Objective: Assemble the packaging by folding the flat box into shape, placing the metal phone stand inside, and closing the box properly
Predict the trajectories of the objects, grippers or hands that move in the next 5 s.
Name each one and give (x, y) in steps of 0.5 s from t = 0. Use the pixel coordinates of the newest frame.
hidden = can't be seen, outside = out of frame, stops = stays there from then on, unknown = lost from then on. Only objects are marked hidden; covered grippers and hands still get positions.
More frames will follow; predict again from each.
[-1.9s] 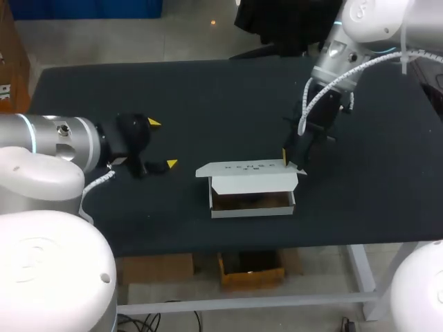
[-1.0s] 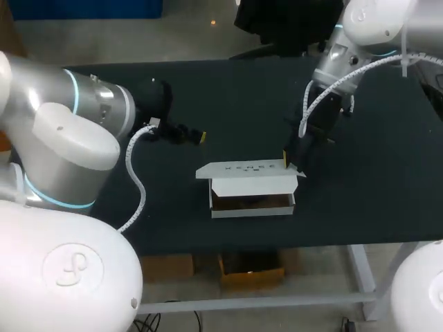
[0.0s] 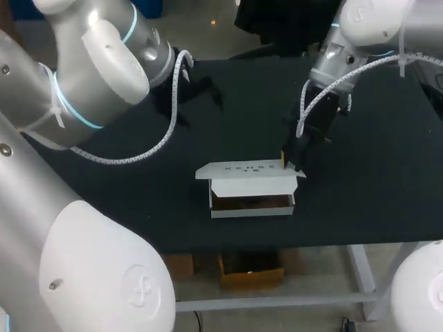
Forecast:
robot's left gripper: (201, 111) (207, 125) (211, 144) (214, 150) (212, 163) (211, 168) (212, 172) stops

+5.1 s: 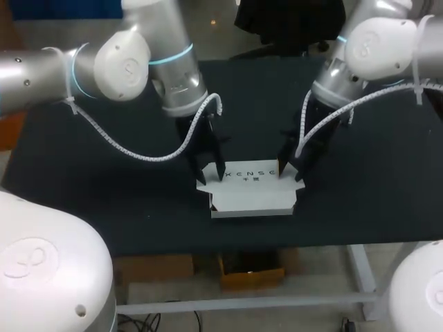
robot's left gripper: (211, 176) (213, 179) (214, 181) (214, 183) (212, 183) (210, 182) (210, 183) (209, 184) (209, 185) (211, 184) (213, 184)
robot's right gripper: (292, 174) (293, 176) (294, 182) (297, 185) (296, 185) (294, 184) (294, 185) (292, 185) stops

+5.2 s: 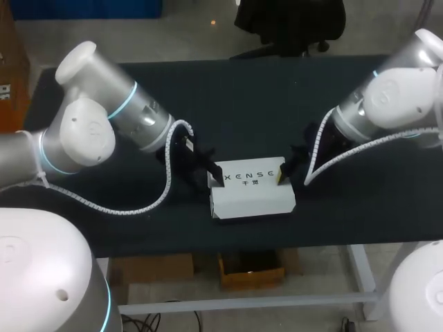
robot's left gripper: (214, 184) (214, 183) (215, 182) (215, 180) (215, 178) (216, 178) (216, 176) (217, 173) (217, 170) stops
robot's right gripper: (290, 184) (290, 182) (290, 181) (290, 178) (290, 177) (290, 177) (290, 175) (290, 172) (290, 169) stops

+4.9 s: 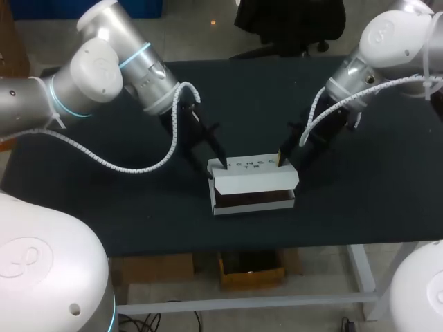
robot's left gripper: (217, 168) (217, 167) (215, 166) (215, 164) (215, 163) (215, 162) (214, 160) (215, 160) stops
robot's right gripper: (289, 167) (290, 167) (289, 166) (288, 165) (287, 163) (287, 162) (286, 160) stops

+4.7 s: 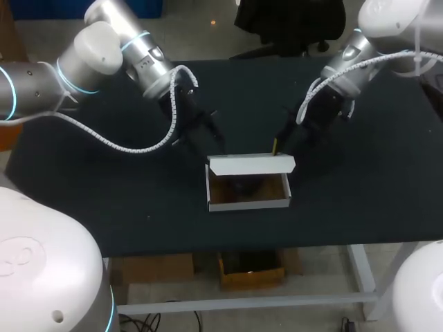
robot's left gripper: (217, 155) (216, 161) (214, 165) (214, 164) (213, 164) (211, 162) (209, 157) (210, 157) (211, 158) (214, 153) (223, 148)
robot's right gripper: (285, 157) (285, 160) (286, 164) (286, 166) stops

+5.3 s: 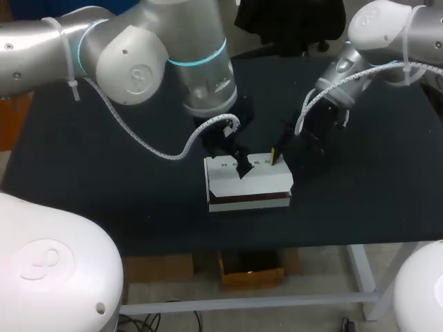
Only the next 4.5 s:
robot's left gripper: (229, 161) (235, 170) (232, 173) (231, 174) (235, 175) (234, 175) stops

